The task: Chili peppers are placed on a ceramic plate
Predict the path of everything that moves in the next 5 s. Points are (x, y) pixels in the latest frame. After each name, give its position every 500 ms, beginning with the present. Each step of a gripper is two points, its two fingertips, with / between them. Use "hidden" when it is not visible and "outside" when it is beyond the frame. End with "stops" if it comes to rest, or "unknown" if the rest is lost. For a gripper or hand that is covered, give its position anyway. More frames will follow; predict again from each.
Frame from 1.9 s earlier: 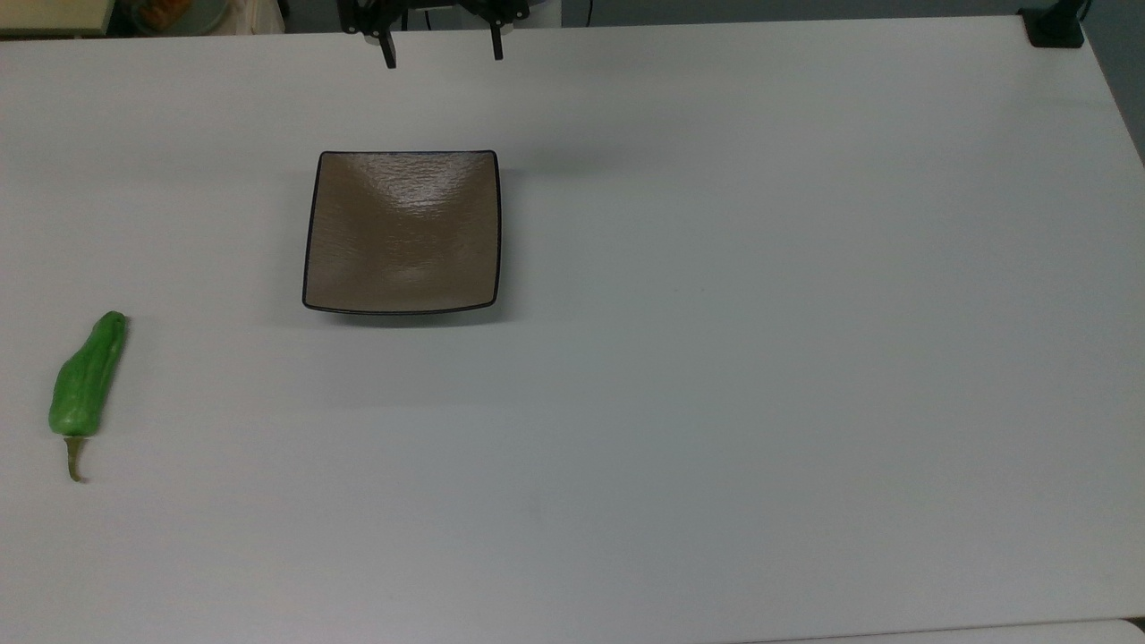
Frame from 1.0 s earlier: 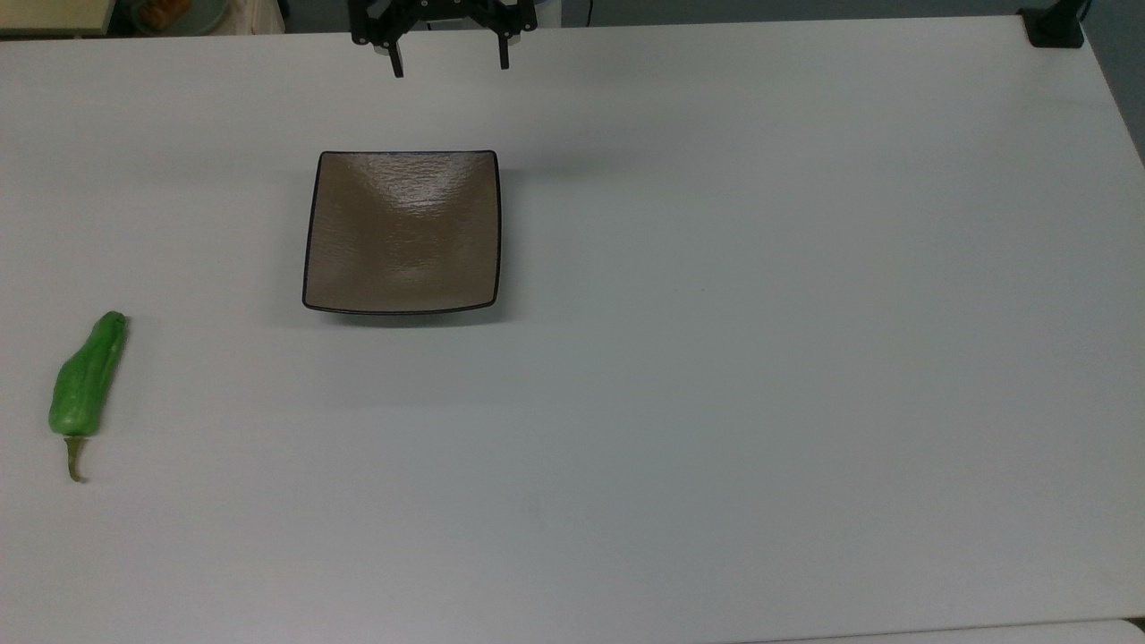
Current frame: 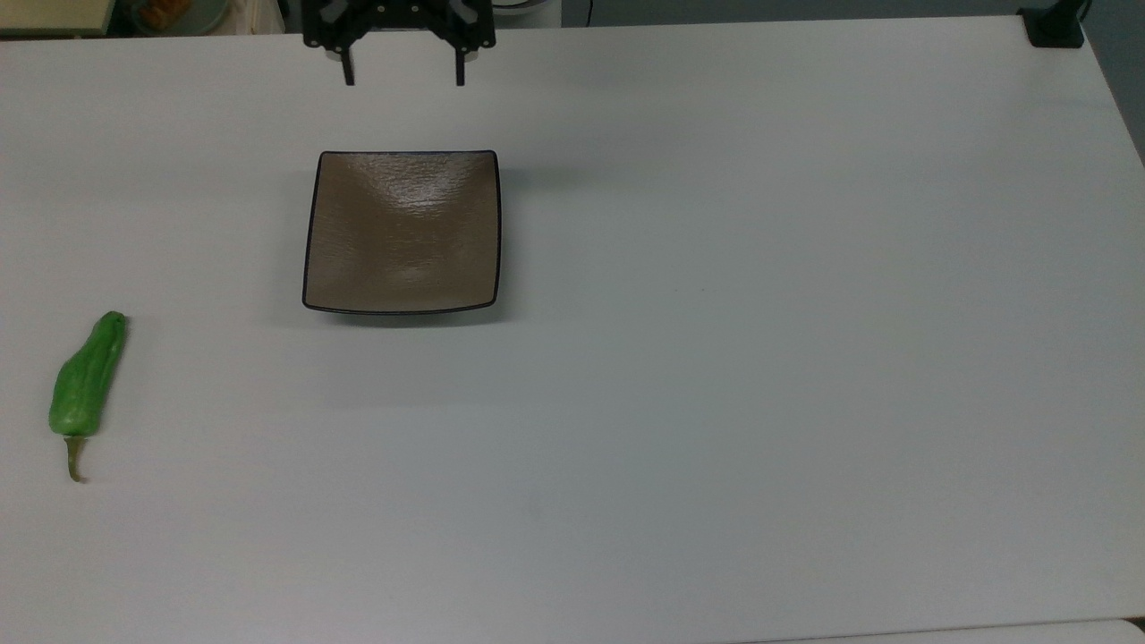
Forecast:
gripper: (352, 79)/(452, 80) (298, 109)/(401, 128) (213, 161)/(315, 186) (176, 197)/(275, 222) (133, 277)/(230, 301) (83, 316)/(180, 341) (47, 346)/(143, 371) (44, 369)/(137, 392) (51, 370)/(140, 393) (75, 384)/(131, 398) (82, 387)/(124, 398)

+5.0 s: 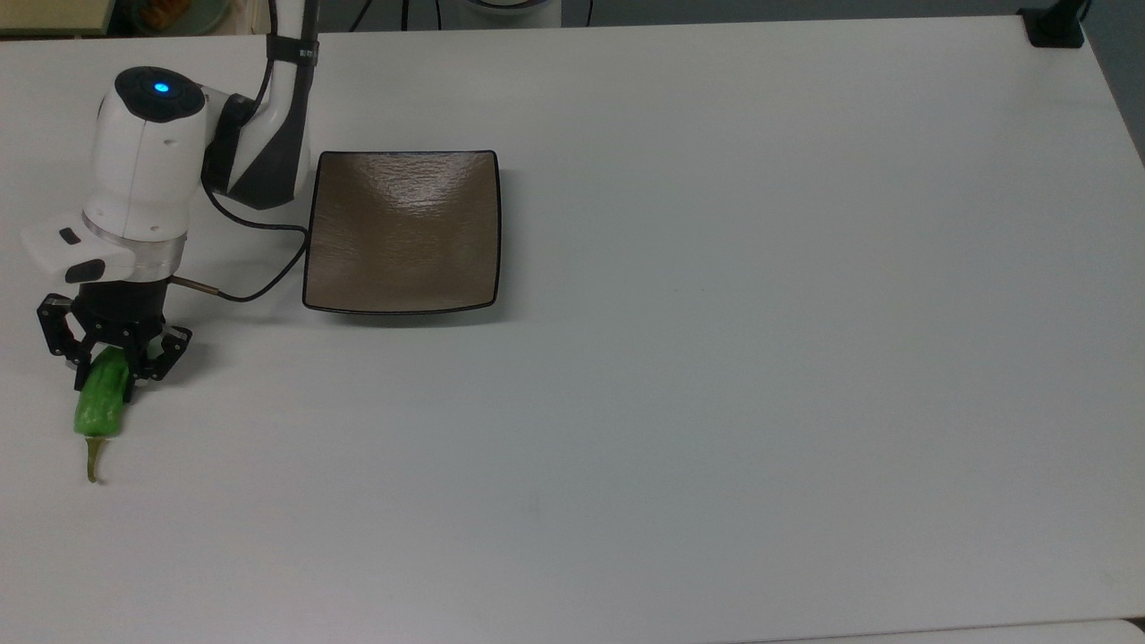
green chili pepper: (106, 385) (80, 382) (55, 357) (107, 296) (239, 231) (323, 195) (391, 224) (405, 221) stops
gripper: (82, 387)/(124, 398) (71, 388)/(114, 399) (20, 362)/(68, 376) (71, 301)/(118, 315) (218, 232)/(262, 242) (303, 189)/(346, 196) (347, 200)/(414, 206) (335, 195)/(422, 204) (353, 159)/(444, 165) (380, 112)/(479, 117) (402, 56)/(501, 62)

